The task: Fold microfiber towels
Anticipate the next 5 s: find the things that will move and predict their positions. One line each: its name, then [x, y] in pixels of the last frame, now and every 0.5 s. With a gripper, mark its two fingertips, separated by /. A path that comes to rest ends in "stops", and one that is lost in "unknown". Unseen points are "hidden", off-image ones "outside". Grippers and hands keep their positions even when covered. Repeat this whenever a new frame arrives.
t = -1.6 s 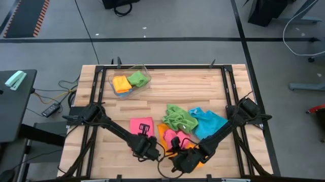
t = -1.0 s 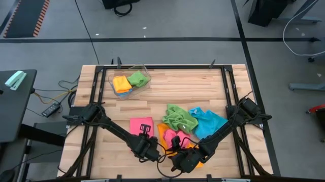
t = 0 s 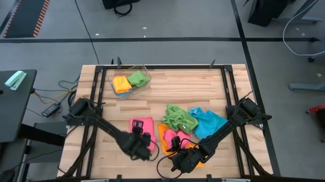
robot's left gripper: [140, 131]/[139, 137] [138, 132]/[138, 138] [135, 136]/[135, 139] [133, 138]/[133, 138] [132, 135]/[132, 135] [134, 133]/[134, 137] [143, 147]/[142, 156] [144, 145]/[143, 153] [141, 139]/[140, 146] [140, 139]/[140, 143] [139, 156]/[139, 156]

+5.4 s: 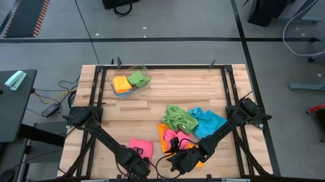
robot's left gripper: [136, 169]/[136, 169] [141, 165]/[141, 166] [141, 165]/[141, 166] [141, 164]/[141, 165] [142, 158]/[141, 159] [140, 154]/[139, 155] [141, 144]/[141, 148] [141, 137]/[141, 141] [142, 141]/[142, 146] [139, 135]/[140, 142] [142, 141]/[142, 143]
robot's right gripper: [167, 159]/[165, 152] [159, 154]/[157, 148] [151, 141]/[150, 134] [152, 137]/[152, 131] [152, 137]/[152, 131] stops

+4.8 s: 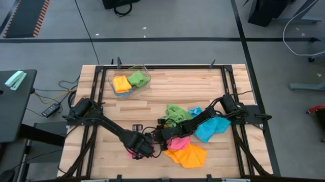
robot's left gripper: [141, 140]/[141, 142] [141, 142]/[141, 142] [142, 137]/[142, 138] [141, 144]/[141, 147] [136, 141]/[136, 142] [137, 144]/[136, 146] [130, 136]/[130, 142] [135, 142]/[134, 148] [137, 139]/[137, 145] [134, 138]/[134, 142] [133, 139]/[133, 142]
robot's right gripper: [152, 140]/[152, 133] [152, 140]/[152, 133] [152, 140]/[152, 133] [152, 140]/[152, 133] [152, 140]/[152, 133] [152, 140]/[152, 133] [152, 140]/[152, 133] [152, 140]/[152, 133] [159, 145]/[158, 139] [153, 150]/[149, 143] [151, 145]/[145, 143]

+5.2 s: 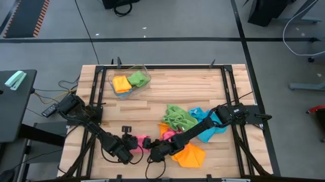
folded pink towel: [137, 144] [137, 144] [138, 144] [140, 142] [141, 139] [140, 141] [139, 141] [137, 137] [131, 113] [132, 89] [131, 76]
crumpled pink towel: [175, 139] [174, 139] [174, 144] stops
robot's left gripper: [133, 140]/[133, 142] [133, 140]/[133, 142] [134, 145]/[134, 148] [138, 142]/[138, 152] [140, 139]/[141, 148] [142, 137]/[142, 145] [142, 139]/[142, 142] [137, 134]/[137, 135] [131, 110]/[131, 111] [129, 83]/[130, 84] [135, 74]/[135, 75]
robot's right gripper: [150, 145]/[143, 144] [148, 147]/[143, 146] [148, 146]/[147, 146] [147, 145]/[147, 144] [146, 143]/[145, 142] [144, 144]/[144, 143] [146, 146]/[145, 144] [156, 145]/[153, 139] [161, 125]/[160, 118] [164, 113]/[163, 106] [166, 111]/[165, 104]

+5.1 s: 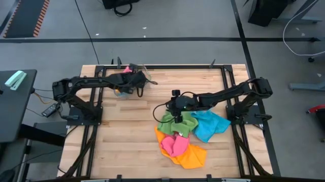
folded pink towel: [131, 74] [131, 73] [128, 78] [126, 80] [130, 79] [134, 77] [134, 78] [134, 77] [136, 73] [141, 68] [139, 69]
robot's left gripper: [135, 75]/[135, 76] [133, 72]/[133, 73] [130, 74]/[130, 74] [126, 77]/[126, 78] [134, 71]/[134, 72] [140, 70]/[139, 71] [137, 76]/[136, 77] [136, 73]/[135, 77] [140, 68]/[140, 69] [141, 65]/[141, 65] [144, 71]/[144, 71]

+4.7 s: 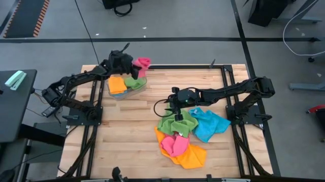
folded pink towel: [141, 68] [138, 69] [133, 73] [135, 65] [139, 72] [144, 86] [146, 94] [147, 83] [148, 81] stops
robot's left gripper: [142, 68]/[142, 68] [141, 70]/[141, 70] [136, 73]/[136, 73] [139, 66]/[139, 66] [144, 71]/[144, 72] [150, 90]/[150, 91] [150, 89]/[150, 89] [151, 76]/[151, 76] stops
robot's right gripper: [165, 109]/[164, 103] [165, 113]/[164, 107] [165, 113]/[164, 108] [153, 93]/[153, 86] [153, 78]/[153, 67] [152, 90]/[150, 76] [152, 104]/[148, 89] [151, 94]/[149, 81] [151, 87]/[150, 74] [148, 84]/[148, 71] [147, 85]/[148, 72]

